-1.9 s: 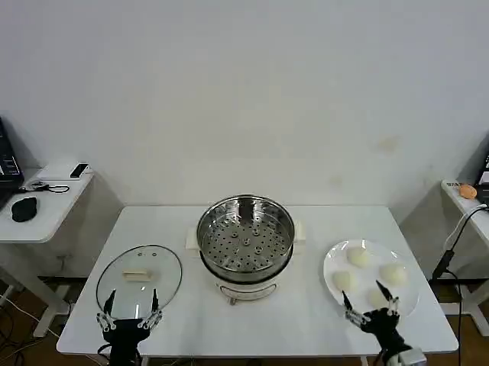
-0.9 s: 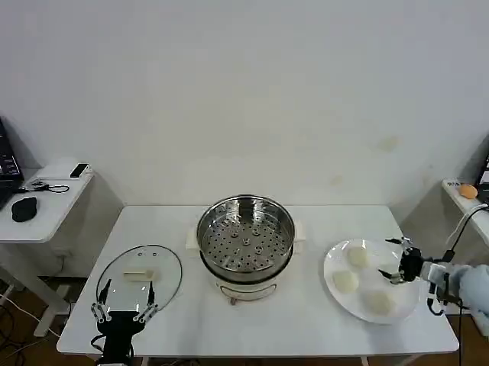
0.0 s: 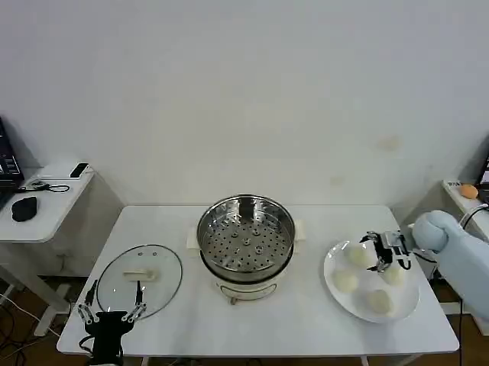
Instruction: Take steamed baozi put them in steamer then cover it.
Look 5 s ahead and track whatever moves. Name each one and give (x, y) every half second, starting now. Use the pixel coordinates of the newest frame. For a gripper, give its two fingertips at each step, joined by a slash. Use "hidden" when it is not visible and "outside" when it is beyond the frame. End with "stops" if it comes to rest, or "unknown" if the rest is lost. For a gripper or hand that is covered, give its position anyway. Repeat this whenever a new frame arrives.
white baozi: (358, 256) (358, 256) (355, 253) (340, 226) (324, 199) (291, 186) (256, 203) (244, 215) (239, 218) stops
robot's left gripper: (102, 278)/(139, 278) (100, 277)/(137, 277) (101, 277)/(138, 277) (103, 277)/(140, 277) (102, 280)/(139, 280) (99, 284)/(136, 285) (94, 287)/(131, 287) (90, 289)/(127, 288) (89, 289)/(127, 289) (93, 289)/(130, 288) (97, 282)/(134, 283)
robot's right gripper: (362, 269)/(355, 247) (361, 267)/(354, 249) (360, 266)/(354, 250) (362, 252)/(356, 235) (337, 208)/(330, 191) (279, 197)/(269, 181) (256, 219)/(241, 207) (249, 226)/(233, 217) (248, 225)/(227, 216) (253, 218)/(231, 207) (294, 201)/(277, 182)

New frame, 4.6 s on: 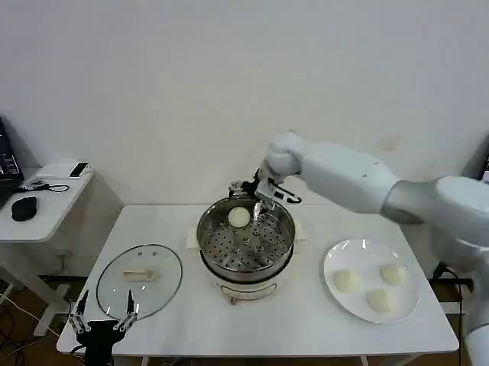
white baozi: (345, 281) (345, 281) (345, 281) (345, 281) (344, 281) (344, 280) (343, 279) (349, 253) (323, 212) (272, 202) (234, 220)
robot's left gripper: (94, 288)/(131, 288) (100, 280)/(137, 281) (110, 275)/(147, 278) (112, 279)/(148, 281) (109, 282)/(145, 283) (108, 283)/(144, 284) (109, 282)/(145, 283) (111, 280)/(147, 282) (113, 278)/(149, 280) (108, 278)/(144, 280) (106, 278)/(142, 280)
robot's right gripper: (256, 214)/(235, 201) (308, 202)/(293, 181) (356, 245)/(346, 221) (363, 282)/(352, 258) (352, 293)/(342, 270) (348, 294)/(339, 275) (347, 291)/(340, 275) (352, 262)/(345, 245) (323, 215)/(317, 197) (260, 213)/(255, 195) (228, 237)/(225, 219)

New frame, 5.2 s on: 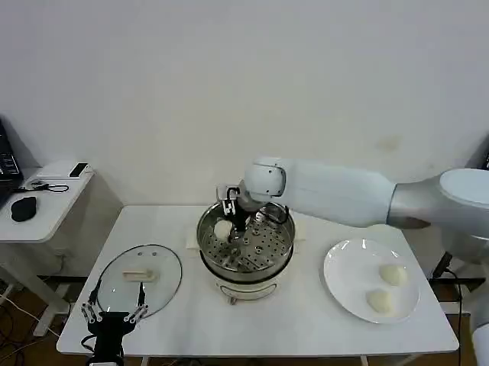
white baozi: (224, 230) (220, 240) stops
white baozi: (380, 300) (380, 300) (380, 300) (380, 300) (380, 300) (380, 300) (380, 300) (381, 301) (383, 300) (382, 282) (367, 240)
robot's left gripper: (106, 278)/(142, 280) (106, 278)/(142, 279) (112, 275)/(147, 277) (123, 272)/(158, 275) (129, 277)/(162, 281) (129, 284)/(162, 288) (126, 283)/(159, 287) (114, 273)/(149, 276) (110, 269)/(145, 272) (108, 267)/(144, 270) (107, 265)/(143, 268)
robot's right gripper: (223, 245)/(220, 228) (221, 255)/(218, 231) (239, 235)/(234, 210) (310, 233)/(304, 207) (365, 273)/(357, 247) (385, 302)/(374, 276) (388, 313)/(376, 287) (388, 317)/(377, 293) (387, 315)/(378, 295) (386, 299)/(378, 279) (372, 248)/(366, 229)

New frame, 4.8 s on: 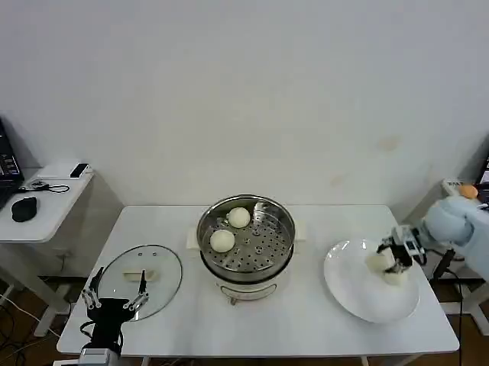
white baozi: (380, 262) (348, 209) (298, 222) (256, 236) (250, 252) (251, 258) stops
robot's left gripper: (108, 265)/(144, 268) (103, 267)/(139, 269) (93, 272)/(131, 272) (83, 275)/(122, 275) (81, 277)/(120, 277) (83, 277)/(121, 277) (88, 274)/(126, 274) (102, 266)/(139, 268) (113, 261)/(148, 265) stops
robot's right gripper: (380, 271)/(374, 252) (345, 219)/(339, 200) (286, 226)/(274, 208) (262, 249)/(244, 236) (260, 262)/(241, 253) (263, 267)/(239, 256) (265, 244)/(242, 230) (318, 229)/(302, 208) (383, 254)/(372, 230) (403, 278)/(393, 255) (403, 285)/(394, 261)

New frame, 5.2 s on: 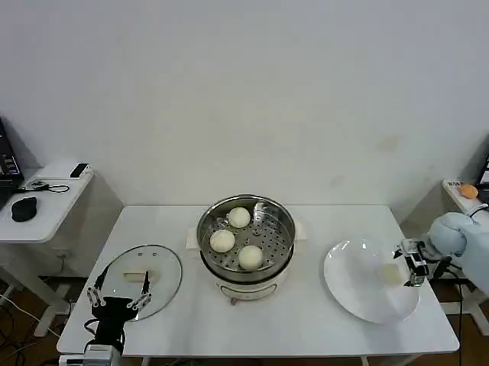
white baozi: (392, 274) (394, 274) (380, 250) (365, 226) (339, 219) (305, 223) (271, 226) (265, 228) stops
robot's right gripper: (401, 287)/(392, 263) (397, 288)/(390, 269) (399, 285)/(393, 267) (378, 250)/(372, 231) (323, 216)/(318, 196) (276, 223)/(273, 204) (264, 238)/(262, 219) (265, 241)/(263, 218) (262, 229)/(262, 205) (247, 208)/(258, 182) (298, 200)/(325, 185)

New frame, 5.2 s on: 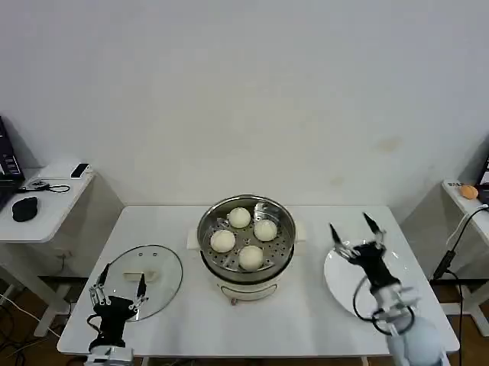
glass lid with cream handle: (139, 283) (139, 283) (139, 283) (139, 283) (139, 282) (138, 279) (131, 270) (128, 249) (148, 227) (181, 215) (206, 212)
robot's left gripper: (116, 263)/(147, 271) (131, 272)/(146, 288) (136, 272)/(141, 288) (135, 262)/(138, 278) (138, 252)/(141, 269) (143, 257)/(143, 257) (139, 252)/(139, 252) (125, 229)/(125, 229) (131, 204)/(131, 204) (177, 188)/(177, 188) (217, 189)/(217, 189)
robot's right gripper: (331, 218)/(360, 209) (371, 248)/(403, 245) (379, 259)/(413, 257) (379, 267)/(412, 266) (380, 272)/(413, 271) (380, 273)/(413, 272) (374, 273)/(407, 271) (367, 272)/(399, 269) (357, 273)/(388, 267) (346, 278)/(376, 272) (338, 280)/(367, 273)

